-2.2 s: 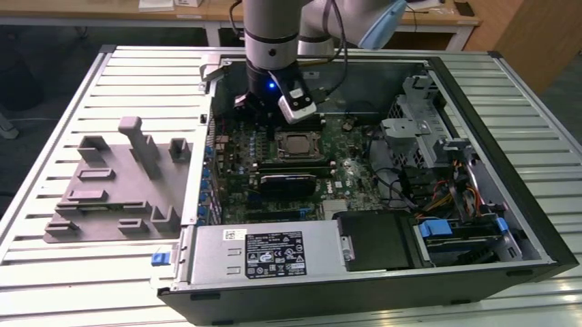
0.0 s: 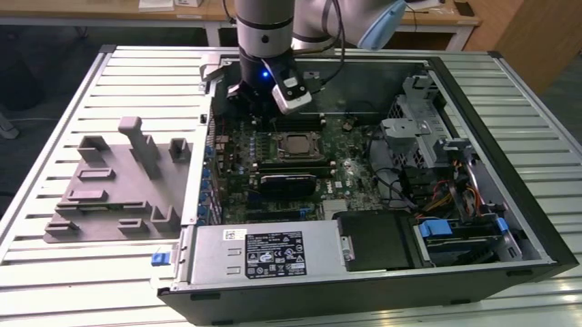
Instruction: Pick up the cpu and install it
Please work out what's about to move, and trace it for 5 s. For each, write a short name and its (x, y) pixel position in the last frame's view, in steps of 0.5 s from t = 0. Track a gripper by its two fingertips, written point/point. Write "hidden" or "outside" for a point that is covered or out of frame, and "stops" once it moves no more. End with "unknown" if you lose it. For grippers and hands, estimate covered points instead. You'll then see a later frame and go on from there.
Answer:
metal CPU socket lever: (270, 126) (271, 126) (272, 125) (273, 125) (273, 124) (274, 124) (274, 124) (276, 123) (279, 123) (288, 125) (292, 126)
gripper: (266, 132)/(266, 132) (266, 129)/(266, 129) (265, 124)/(265, 124) (264, 122)/(264, 122) (263, 120)/(262, 120) (262, 116)/(262, 116) (263, 116)/(262, 116) (268, 116)/(267, 116) (275, 116)/(274, 116) (281, 116)/(281, 116) (288, 116)/(287, 116)

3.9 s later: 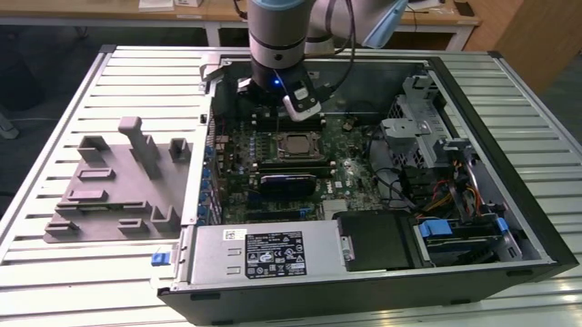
metal CPU socket lever: (277, 123) (286, 125) (292, 126) stops
gripper: (273, 116)/(273, 116) (280, 116)/(280, 116) (286, 116)/(286, 116) (293, 116)/(292, 116) (295, 118)/(295, 118) (297, 121)/(297, 120) (298, 122)/(298, 122) (299, 125)/(299, 125) stops

